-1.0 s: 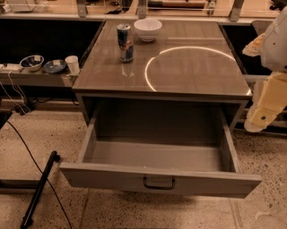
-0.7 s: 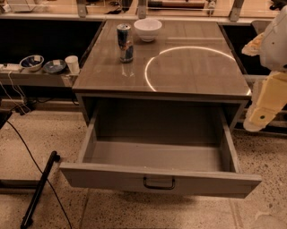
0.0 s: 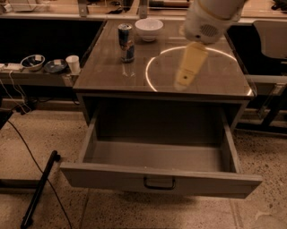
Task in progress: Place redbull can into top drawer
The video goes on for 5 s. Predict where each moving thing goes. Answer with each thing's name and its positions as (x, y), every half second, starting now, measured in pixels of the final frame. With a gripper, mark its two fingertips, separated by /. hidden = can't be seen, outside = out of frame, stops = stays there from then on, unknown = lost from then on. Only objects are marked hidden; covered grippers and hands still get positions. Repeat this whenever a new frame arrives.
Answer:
Red Bull can: (126, 43) (126, 43) (126, 43) (126, 43) (126, 43) (125, 43) (124, 43) (124, 43) (124, 43) (126, 46) (135, 63)
robot gripper: (179, 87)/(181, 31) (172, 75)/(180, 22) (164, 63)/(179, 14) (141, 52)/(158, 16) (117, 42)/(136, 18) (101, 37)/(121, 20) (99, 40)/(119, 25) (106, 36)/(119, 25) (113, 31)/(118, 25) (114, 32)/(120, 24) (122, 51)/(126, 41)

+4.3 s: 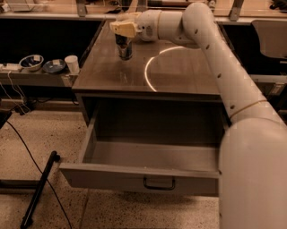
Red Bull can: (124, 40) (132, 57) (140, 74) (144, 91) (143, 98) (155, 114) (160, 123) (158, 126) (159, 132) (169, 151) (169, 161)
robot gripper: (111, 26)/(117, 19) (119, 45)/(124, 36) (127, 64)/(130, 53) (131, 83)/(133, 70) (129, 90)/(130, 76) (142, 106)/(144, 94) (149, 116)/(152, 105) (149, 119)/(153, 105) (150, 124)/(156, 105) (152, 135)/(161, 101) (164, 142)/(172, 101)

